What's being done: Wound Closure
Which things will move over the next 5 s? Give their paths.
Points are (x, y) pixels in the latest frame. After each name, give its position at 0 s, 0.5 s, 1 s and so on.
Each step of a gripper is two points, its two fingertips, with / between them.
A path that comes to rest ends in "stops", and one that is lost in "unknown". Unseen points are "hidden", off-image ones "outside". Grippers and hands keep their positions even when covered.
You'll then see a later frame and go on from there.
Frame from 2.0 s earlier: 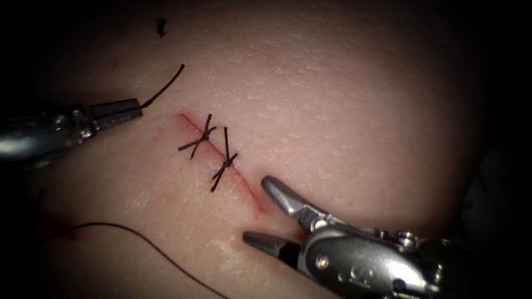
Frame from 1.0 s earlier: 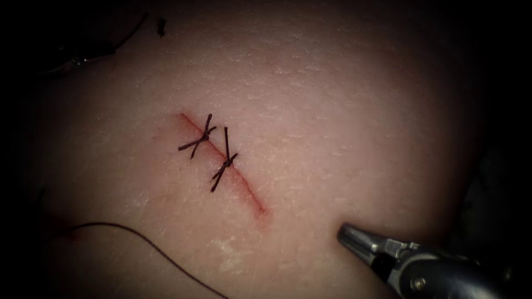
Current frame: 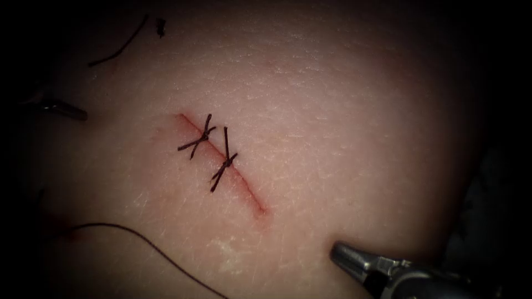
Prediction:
curved suture needle: hidden hidden hidden hidden hidden (23, 158) (34, 159) (53, 160) (72, 162) (79, 161) (82, 161)
long black suture thread: (145, 240) (145, 240) (149, 232) (155, 218) (185, 157) (230, 89) (260, 60) (284, 45) (308, 30) (292, 82) (285, 102)
left gripper: (66, 73)/(86, 117) (71, 154)/(77, 205) (83, 189)/(83, 229) (99, 193)/(100, 211) (158, 148)/(159, 159) (262, 61)/(263, 71) outside outside outside outside (388, 1)/(402, 49)
right gripper: (332, 254)/(336, 244) (332, 252)/(336, 242) (332, 252)/(336, 242) (330, 255)/(335, 245) (342, 262)/(348, 251) (355, 279)/(361, 267) outside outside outside outside outside

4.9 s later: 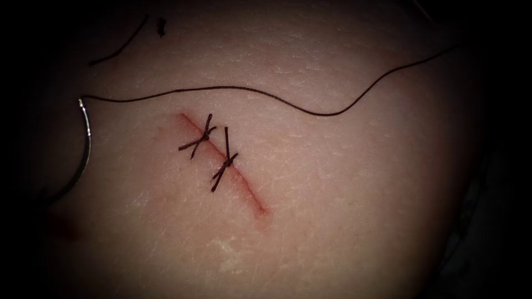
curved suture needle: (82, 161) (82, 161) (82, 161) (82, 161) (82, 159) (81, 154) (125, 147) (176, 142) (220, 146) (236, 152) (236, 155)
long black suture thread: (285, 102) (285, 102) (285, 102) (285, 102) (284, 104) (288, 114) (330, 87) (368, 55) (391, 55) (409, 62) (410, 55)
left gripper: (424, 0)/(435, 23) (255, 37)/(279, 135) (140, 103)/(168, 191) (84, 139)/(113, 203) (70, 163)/(88, 200) (73, 168)/(82, 187) (112, 165)/(124, 183) (162, 156)/(177, 174) (202, 158)/(217, 177) (214, 159)/(231, 177) (214, 160)/(230, 174)
right gripper: outside outside outside outside outside outside (278, 291)/(286, 280) (298, 220)/(315, 205) (260, 166)/(323, 130) (226, 150)/(296, 116) (211, 130)/(252, 117)

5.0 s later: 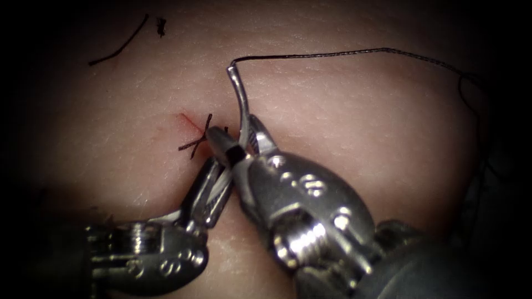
curved suture needle: (236, 155) (228, 154) (265, 175) (282, 190) (299, 205) (286, 210) (268, 216) (264, 170) (261, 178) (260, 181) (261, 190)
long black suture thread: (410, 55) (396, 31) (398, 21) (378, 21) (357, 22) (344, 22) (329, 25) (318, 21) (306, 18) (301, 19) (303, 22)
left gripper: (214, 160)/(230, 174) (208, 156)/(225, 173) (176, 155)/(252, 238) (223, 166)/(268, 260) (270, 177)/(285, 281) (287, 175)/(297, 256) (293, 205)/(297, 223) (291, 185)/(289, 176) (287, 179)/(287, 193) (287, 181)/(287, 196) (288, 187)/(288, 201)
right gripper: (211, 130)/(252, 117) (208, 120)/(238, 116) (248, 124)/(270, 118) (264, 135)/(278, 120) (279, 146)/(287, 122) (272, 143)/(277, 116) (254, 150)/(258, 121) (263, 174)/(282, 90) (248, 145)/(274, 65) (249, 138)/(268, 84) (242, 131)/(255, 95)

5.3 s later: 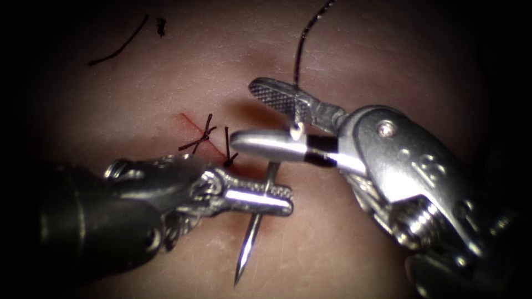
curved suture needle: (263, 198) (261, 199) (259, 200) (284, 187) (309, 168) (305, 155) (301, 142) (292, 139) (288, 144) (283, 143) (267, 159)
long black suture thread: (309, 25) (306, 26) (302, 26) (340, 28) (377, 35) (371, 50) (365, 66) (357, 62) (353, 70) (348, 74) (351, 120)
left gripper: (291, 193)/(291, 208) (289, 194)/(288, 210) (287, 196)/(285, 212) (254, 174)/(253, 239) (226, 159)/(225, 255) (235, 179)/(236, 231) (244, 199)/(247, 207) (248, 197)/(250, 204) (239, 197)/(241, 205) (236, 199)/(238, 208) (226, 201)/(229, 210)
right gripper: (233, 140)/(251, 86) (234, 138)/(249, 96) (235, 137)/(246, 106) (268, 124)/(280, 99) (299, 111)/(313, 88) (295, 109)/(309, 88) (291, 106)/(305, 88) (281, 105)/(295, 87) (277, 110)/(291, 93) (273, 110)/(287, 93) (260, 128)/(272, 113)

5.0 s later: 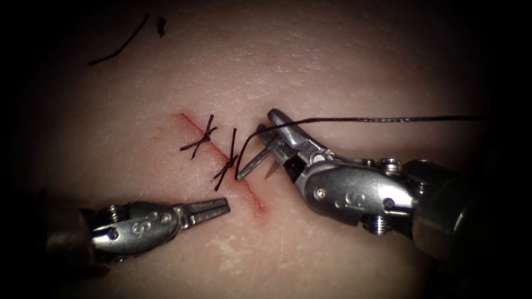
curved suture needle: (267, 159) (235, 177) (218, 192) (222, 214) (233, 217) (242, 204) (255, 191) (268, 177) (277, 167) (283, 159) (290, 153)
long black suture thread: (351, 120) (347, 149) (340, 156) (354, 206) (359, 228) (348, 206) (351, 186) (358, 165) (363, 146) (367, 127) (372, 111)
left gripper: (226, 201)/(229, 210) (215, 205)/(218, 214) (211, 205)/(213, 214) (211, 204)/(213, 212) (216, 205)/(218, 214) (222, 208)/(224, 217) (232, 207)/(234, 215) (243, 205)/(245, 213) (244, 204)/(246, 212) (238, 204)/(240, 212) (232, 198)/(234, 207)
right gripper: (260, 128)/(272, 113) (232, 152)/(241, 137) (216, 168)/(225, 153) (218, 191)/(227, 179) (227, 195)/(236, 182) (237, 178)/(248, 164) (249, 164)/(261, 149) (262, 150)/(275, 134) (270, 140)/(283, 124) (273, 133)/(287, 116) (278, 128)/(292, 110)

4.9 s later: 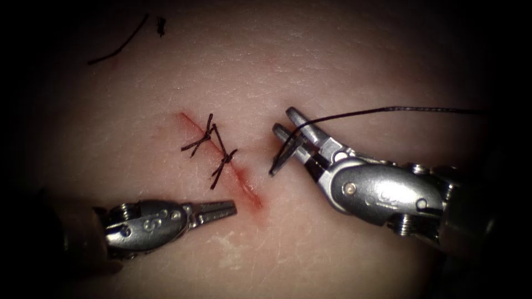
curved suture needle: (288, 153) (294, 152) (299, 149) (283, 158) (268, 171) (254, 184) (245, 193) (236, 202) (235, 204) (241, 202) (246, 199)
long black suture thread: (370, 111) (375, 109) (377, 105) (368, 105) (368, 94) (370, 81) (368, 82) (366, 82) (371, 85) (379, 88) (387, 92)
left gripper: (234, 203)/(235, 212) (237, 191)/(238, 200) (246, 188)/(248, 196) (234, 189)/(236, 197) (224, 193)/(225, 201) (214, 197)/(215, 205) (216, 198)/(217, 206) (218, 199)/(219, 207) (216, 201)/(217, 210) (211, 204)/(213, 213) (206, 208)/(208, 216)
right gripper: (276, 128)/(290, 110) (284, 125)/(298, 108) (289, 120)/(304, 105) (276, 129)/(290, 114) (269, 133)/(284, 119) (263, 135)/(278, 123) (251, 146)/(265, 135) (239, 157)/(251, 146) (238, 156)/(250, 146) (245, 148)/(259, 136) (253, 140)/(268, 127)

